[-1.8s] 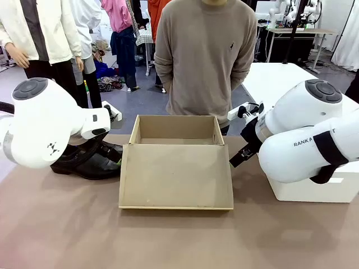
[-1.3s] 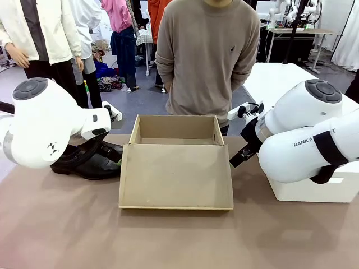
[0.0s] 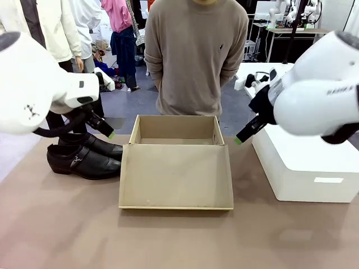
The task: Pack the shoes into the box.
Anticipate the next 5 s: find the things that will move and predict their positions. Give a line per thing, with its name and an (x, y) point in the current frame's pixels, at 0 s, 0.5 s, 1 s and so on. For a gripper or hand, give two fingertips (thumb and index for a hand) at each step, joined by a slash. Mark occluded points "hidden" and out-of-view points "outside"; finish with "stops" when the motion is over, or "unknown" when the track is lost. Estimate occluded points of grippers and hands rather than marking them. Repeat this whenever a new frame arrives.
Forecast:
white tissue paper: hidden hidden hidden hidden hidden hidden hidden (200, 81) (185, 83) (171, 96) (168, 126)
hand on the right: outside outside outside outside (267, 116)/(276, 119) (273, 148)/(281, 155) (245, 111)/(248, 117) (218, 74)/(215, 80) (200, 59)/(197, 64) (191, 64)/(191, 69) (190, 89)/(197, 99)
robot's left gripper: (112, 136)/(93, 122) (107, 119)/(93, 104) (96, 121)/(85, 104) (94, 122)/(84, 105) (94, 122)/(84, 105) (94, 122)/(84, 105) (94, 122)/(84, 105) (89, 117)/(80, 100) (70, 116)/(70, 99) (58, 118)/(65, 101) (57, 118)/(64, 101)
robot's right gripper: (253, 129)/(236, 141) (262, 112)/(251, 124) (273, 108)/(265, 119) stops

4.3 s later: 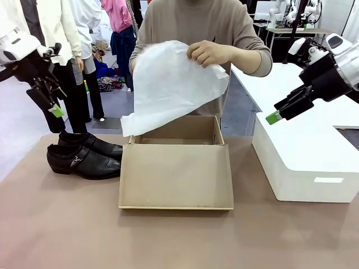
white tissue paper: (173, 85) (169, 114) (165, 144) (165, 157) (170, 145) (171, 145) (172, 151) (176, 156) (175, 161) (175, 158) (176, 152)
hand on the left: outside outside outside (138, 97)/(131, 101) (153, 81)/(153, 89) (150, 90)/(151, 99) (158, 121)/(154, 135) (182, 156)/(171, 178) (181, 170)/(164, 195) (174, 161)/(167, 177) (164, 130)/(161, 140)
hand on the right: (192, 54)/(188, 57) (191, 79)/(195, 87) (190, 104)/(201, 118) (195, 114)/(206, 129) (208, 101)/(209, 110) (212, 102)/(209, 109) (200, 107)/(195, 113) (181, 109)/(176, 113) (182, 115)/(180, 120) (175, 117)/(175, 123) (176, 127)/(184, 138)
robot's left gripper: (61, 116)/(65, 99) (56, 119)/(63, 102) (58, 117)/(65, 101) (58, 119)/(65, 104) (60, 121)/(68, 108) (63, 126)/(72, 113) (64, 126)/(72, 113) (67, 127)/(76, 115) (73, 130)/(80, 119) (74, 135)/(81, 125) (74, 136)/(81, 126)

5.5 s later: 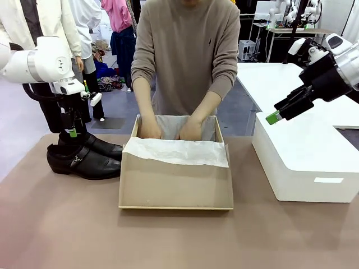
black leather shoe: (90, 147) (90, 147) (90, 147) (90, 147) (90, 146) (88, 144) (84, 133) (78, 118) (79, 103) (95, 96) (101, 97)
hand on the left: (162, 138)/(158, 145) (166, 84)/(162, 93) (158, 108)/(154, 112) (157, 115)/(153, 120) outside outside outside outside outside outside outside
hand on the right: (176, 138)/(183, 146) (183, 113)/(187, 131) (216, 93)/(217, 100) (222, 112)/(225, 118) outside outside outside outside outside outside outside
robot's left gripper: (74, 137)/(81, 128) (75, 142)/(82, 132) (77, 144)/(84, 134) (79, 144)/(84, 138) (81, 143)/(82, 142) (80, 141)/(80, 141) (74, 129)/(74, 129) (65, 112)/(65, 112) (66, 97)/(66, 97) (84, 92)/(84, 92) (86, 93)/(86, 93)

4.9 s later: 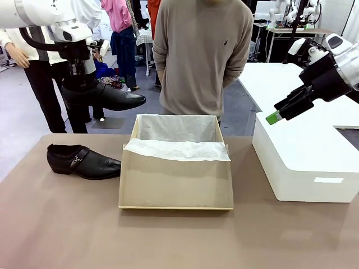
black leather shoe: (99, 96) (107, 97) (128, 98) (148, 103) (158, 109) (160, 111) (169, 119) (171, 123) (173, 128) (174, 132) (174, 133)
robot's left gripper: (86, 93)/(86, 93) (88, 94)/(88, 94) (115, 92)/(115, 92) (137, 100)/(137, 100) (143, 106)/(143, 106) (143, 107)/(143, 107) (157, 114)/(157, 114) (157, 118)/(157, 118) (159, 123)/(159, 123) (161, 126)/(161, 126) (160, 128)/(160, 128)

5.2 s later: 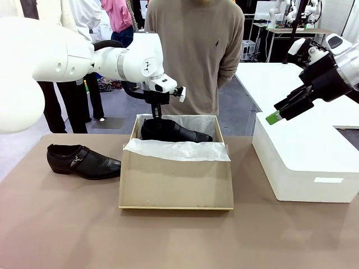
hand on the left: outside outside outside outside outside outside outside (156, 129)/(153, 138) (157, 130)/(154, 139) (162, 127)/(158, 136) (163, 134)/(154, 140)
hand on the right: outside outside outside outside outside (217, 128)/(218, 135) (197, 124)/(196, 136) (178, 120)/(175, 136) (180, 125)/(174, 141) (188, 125)/(182, 138) (185, 127)/(180, 139)
robot's left gripper: (160, 130)/(160, 129) (160, 129)/(159, 122) (154, 116)/(153, 105) (155, 117)/(155, 106) (156, 117)/(155, 106) (155, 116)/(154, 105) (130, 107)/(132, 94) (87, 109)/(93, 95) (71, 114)/(82, 100) stops

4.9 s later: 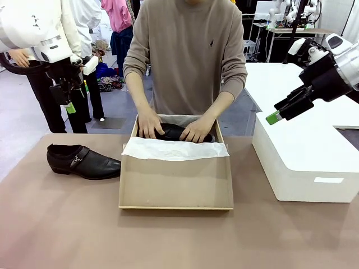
white tissue paper: (176, 138) (176, 138) (176, 138) (176, 134) (176, 123) (176, 136) (175, 139) (176, 137) stops
hand on the left: (163, 133)/(154, 140) (157, 119)/(147, 125) (144, 105)/(135, 111) (139, 112)/(135, 123) (146, 91)/(141, 98) (156, 119)/(146, 121) (175, 128)/(168, 142) (174, 135)/(165, 143) (168, 126)/(159, 132) (166, 80)/(163, 87) (152, 114)/(148, 118)
hand on the right: (186, 127)/(180, 140) (183, 125)/(179, 139) (188, 120)/(190, 134) (207, 109)/(211, 117) (209, 95)/(213, 103) (206, 121)/(212, 129) (197, 124)/(200, 134) (187, 133)/(194, 137) (191, 127)/(197, 134) (217, 89)/(218, 97) (228, 131)/(233, 135)
robot's left gripper: (73, 113)/(82, 99) (71, 125)/(80, 110) (63, 139)/(72, 124) (64, 140)/(73, 125) (64, 140)/(73, 125) (64, 141)/(73, 127) (63, 147)/(72, 133) (62, 152)/(72, 139) (64, 157)/(74, 144) (65, 159)/(76, 146) (68, 159)/(75, 150)

